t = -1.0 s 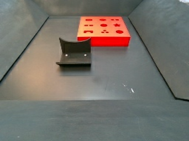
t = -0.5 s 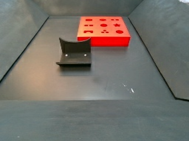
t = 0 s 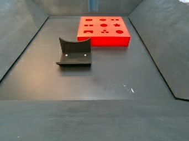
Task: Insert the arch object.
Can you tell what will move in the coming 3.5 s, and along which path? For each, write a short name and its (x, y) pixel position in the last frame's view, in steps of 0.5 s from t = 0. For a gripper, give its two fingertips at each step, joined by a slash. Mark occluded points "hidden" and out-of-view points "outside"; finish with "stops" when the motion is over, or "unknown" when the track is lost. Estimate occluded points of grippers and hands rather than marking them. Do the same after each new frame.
blue arch peg: (93, 5) (87, 11) (85, 14) (86, 15) (88, 19) (88, 21) (89, 25) (87, 30)
robot gripper: outside (81, 6)/(93, 6) (79, 10)/(91, 10) (80, 12)/(92, 12) (83, 15)/(94, 15) (82, 18)/(94, 18) (83, 22)/(94, 22) (82, 28)/(93, 28)

